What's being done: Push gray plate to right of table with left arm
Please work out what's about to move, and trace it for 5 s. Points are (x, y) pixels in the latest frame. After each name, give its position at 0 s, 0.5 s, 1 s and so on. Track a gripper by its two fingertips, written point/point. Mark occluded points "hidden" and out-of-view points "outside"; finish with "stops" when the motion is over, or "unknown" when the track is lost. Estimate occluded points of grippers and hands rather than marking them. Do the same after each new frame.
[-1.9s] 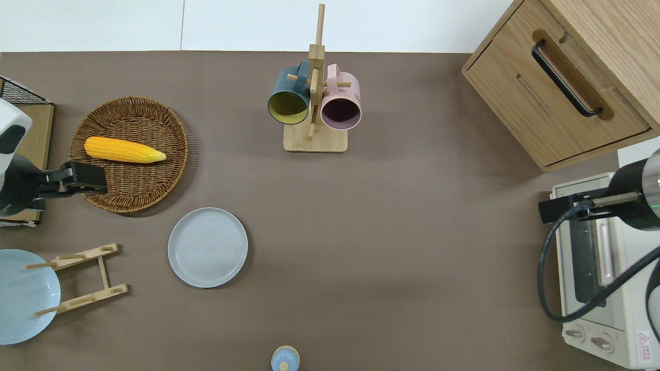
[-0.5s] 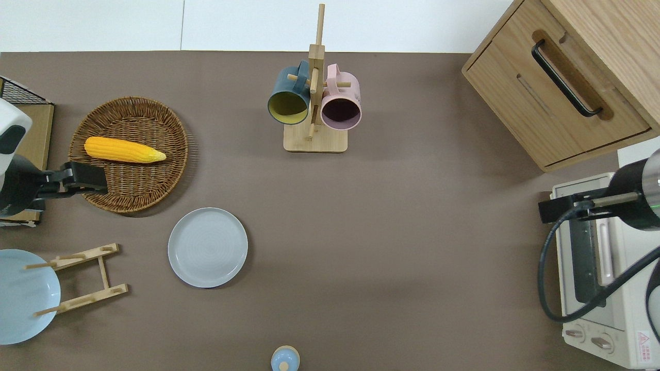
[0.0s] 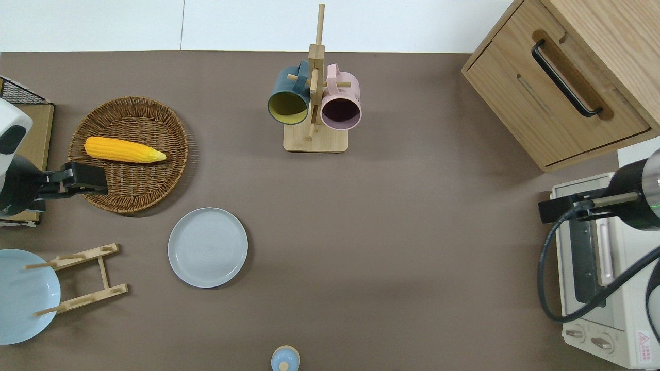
gray plate: (208, 247) (208, 247) (208, 247) (208, 247) (208, 247) (208, 247) (206, 248) (204, 248) (216, 250) (250, 253) (276, 257)
robot's left gripper: (107, 193)/(50, 208) (128, 211)/(77, 226) (143, 220)/(97, 232) (161, 238)/(120, 245) (171, 243)/(133, 250) (180, 252)/(143, 259) (182, 258)/(155, 264) (171, 259)/(169, 259) (177, 258)/(176, 259) (216, 261)/(215, 262) (251, 267)/(250, 267)

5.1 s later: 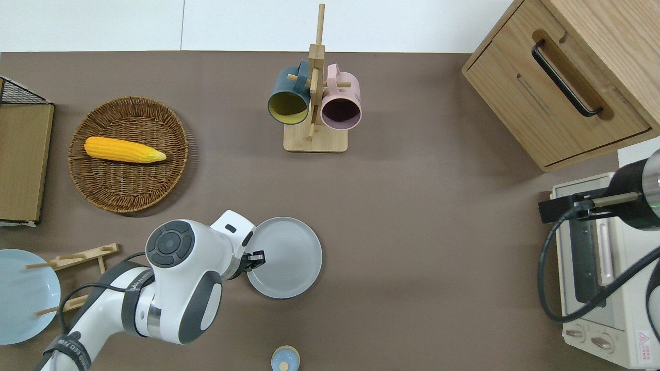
gray plate: (283, 258) (306, 258) (331, 260) (354, 263) (371, 264) (378, 262) (386, 259) stops
robot's left gripper: (256, 267)/(255, 267) (278, 267)/(277, 267) (300, 270)/(299, 271) (318, 274)/(317, 274) (343, 275)/(342, 275) (352, 272)/(351, 273) (357, 272)/(352, 274) (368, 269)/(339, 281) (350, 262)/(316, 274) (301, 244)/(264, 254) (245, 222)/(207, 234)

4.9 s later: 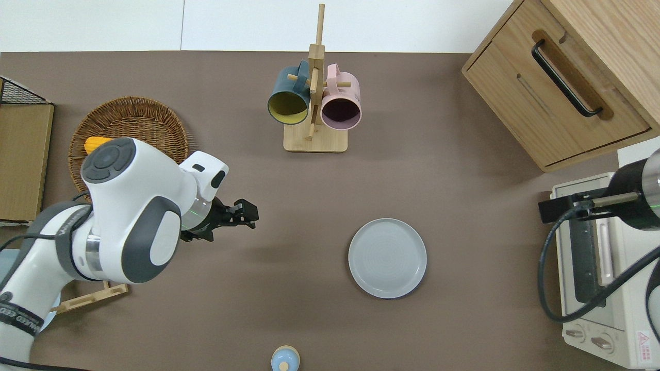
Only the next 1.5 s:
robot's left gripper: (256, 227)/(219, 239) (212, 218)/(171, 232) (159, 201)/(110, 218) (132, 197)/(82, 215)

